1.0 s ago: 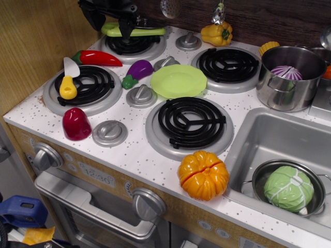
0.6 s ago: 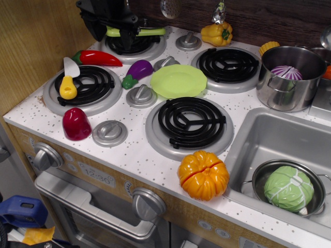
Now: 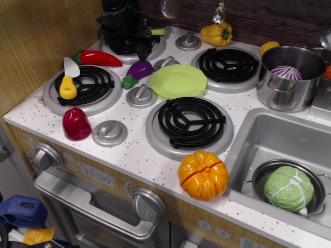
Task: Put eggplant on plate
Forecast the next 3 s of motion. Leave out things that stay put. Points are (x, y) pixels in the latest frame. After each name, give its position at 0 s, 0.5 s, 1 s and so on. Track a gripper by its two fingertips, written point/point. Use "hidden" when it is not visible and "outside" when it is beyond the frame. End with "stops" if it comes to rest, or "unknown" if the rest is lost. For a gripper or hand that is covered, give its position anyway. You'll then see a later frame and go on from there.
purple toy eggplant: (138, 73) (138, 73) (139, 74) (139, 74) (138, 75) (137, 72) (138, 59)
black robot gripper: (118, 54)/(143, 61) (127, 63)/(152, 70) (132, 65)/(156, 73) (133, 66)/(156, 74) (129, 71)/(152, 79) (129, 69)/(148, 76) (130, 57)/(150, 64)

